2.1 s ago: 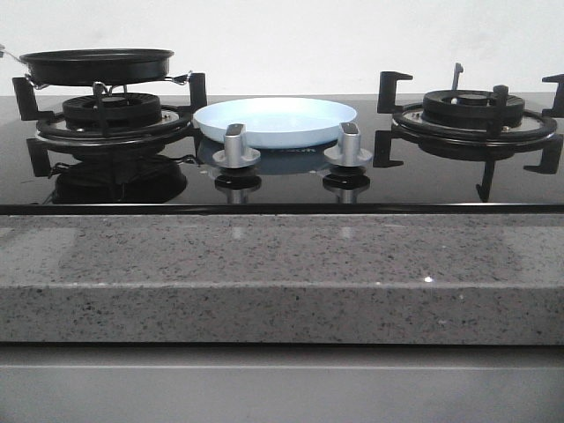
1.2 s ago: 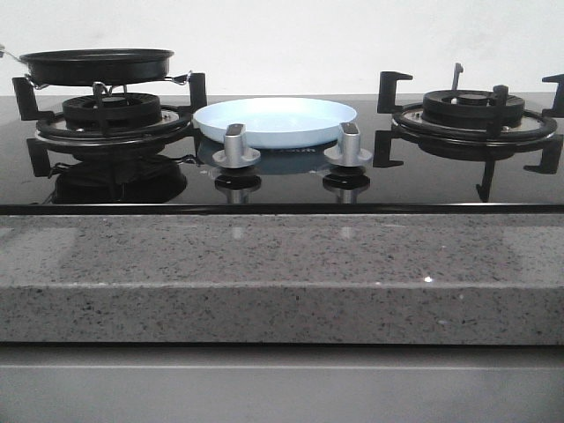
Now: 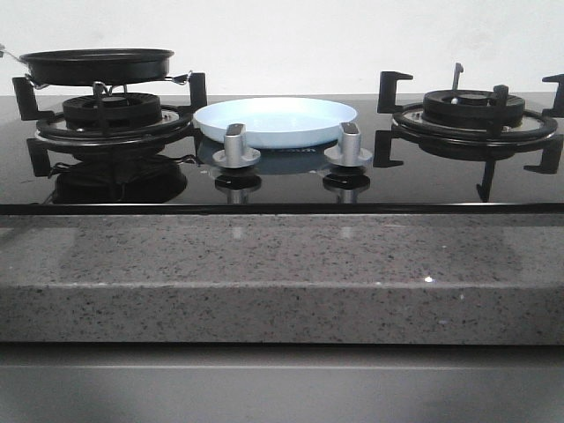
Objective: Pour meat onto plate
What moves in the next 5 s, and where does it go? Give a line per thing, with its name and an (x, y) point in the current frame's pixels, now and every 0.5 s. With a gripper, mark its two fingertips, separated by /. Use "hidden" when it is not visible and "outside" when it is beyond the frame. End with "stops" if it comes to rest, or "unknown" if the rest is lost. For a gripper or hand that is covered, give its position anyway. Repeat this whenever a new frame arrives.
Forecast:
robot's right gripper: outside outside outside outside outside (440, 84)/(482, 89) (382, 119)/(418, 125) (358, 132)/(390, 139) (363, 132)/(395, 140) (360, 151)/(385, 158) (363, 156)/(365, 157)

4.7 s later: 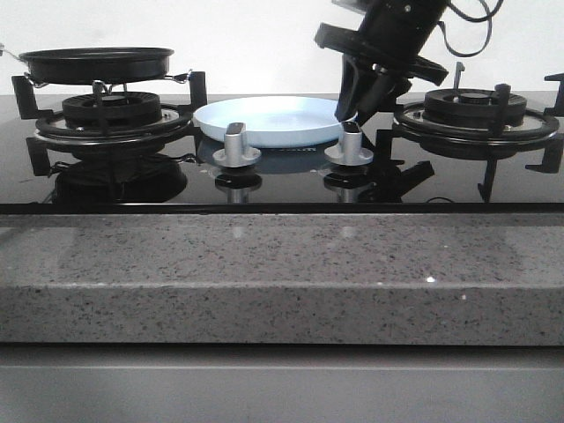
light blue plate: (275, 122) (278, 126) (283, 46) (301, 77) (305, 110) (305, 115) stops
robot's left gripper: outside outside outside outside outside outside outside outside outside outside outside/(3, 42)
robot's right gripper: (361, 154)/(375, 158) (363, 154)/(365, 154) (385, 62)/(387, 62) (426, 99)/(428, 100) (423, 140)/(425, 141) stops

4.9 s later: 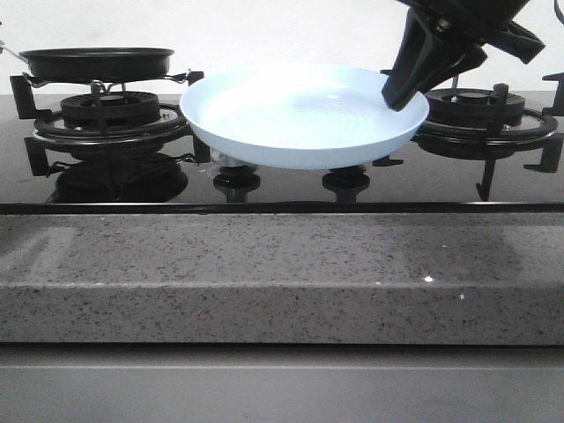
black frying pan: (97, 65) (129, 44) (160, 23) (192, 1) (243, 2) (262, 4) (247, 5) (219, 4) (133, 3) (91, 24) (102, 54)
brown meat pieces: hidden hidden hidden hidden (255, 11) (276, 70) (285, 111) (288, 118) stops
robot's left gripper: outside/(2, 40) (1, 56)/(4, 43) outside outside outside outside outside outside outside outside outside

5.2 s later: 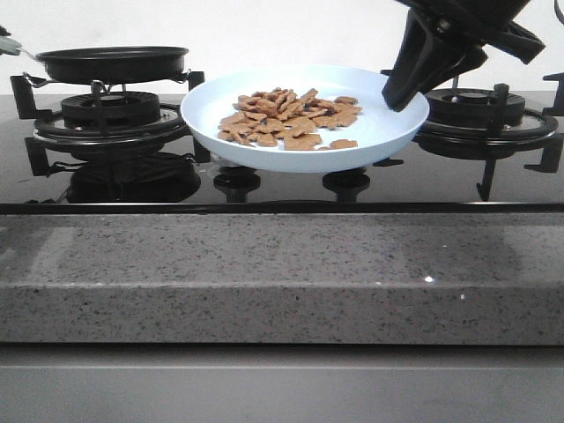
light blue plate: (305, 118) (305, 118) (305, 118) (305, 118) (305, 109) (303, 62) (301, 15) (285, 71) (285, 116) (285, 128) (285, 128)
brown meat pieces: (289, 119) (289, 119) (289, 119) (289, 119) (289, 110) (288, 62) (287, 14) (274, 71) (277, 115) (284, 126) (284, 126)
robot's left gripper: (13, 66)/(15, 55) (11, 81)/(20, 45) outside outside outside outside outside outside outside stops
robot's right gripper: (423, 140)/(425, 141) (423, 140)/(425, 141) (423, 140)/(425, 141) (423, 140)/(425, 141) (423, 140)/(425, 141) (423, 140)/(425, 141) (413, 46)/(415, 47) (376, 103)/(378, 104) (374, 135)/(381, 138) (385, 66)/(407, 75) (551, 28)/outside

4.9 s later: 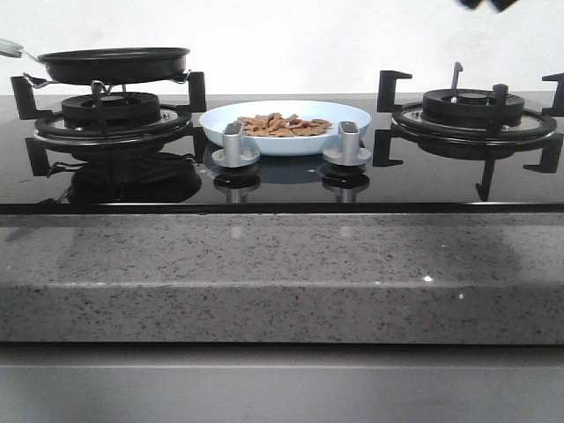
robot's right gripper: (511, 38)/(543, 46) outside outside outside outside outside outside outside outside outside outside

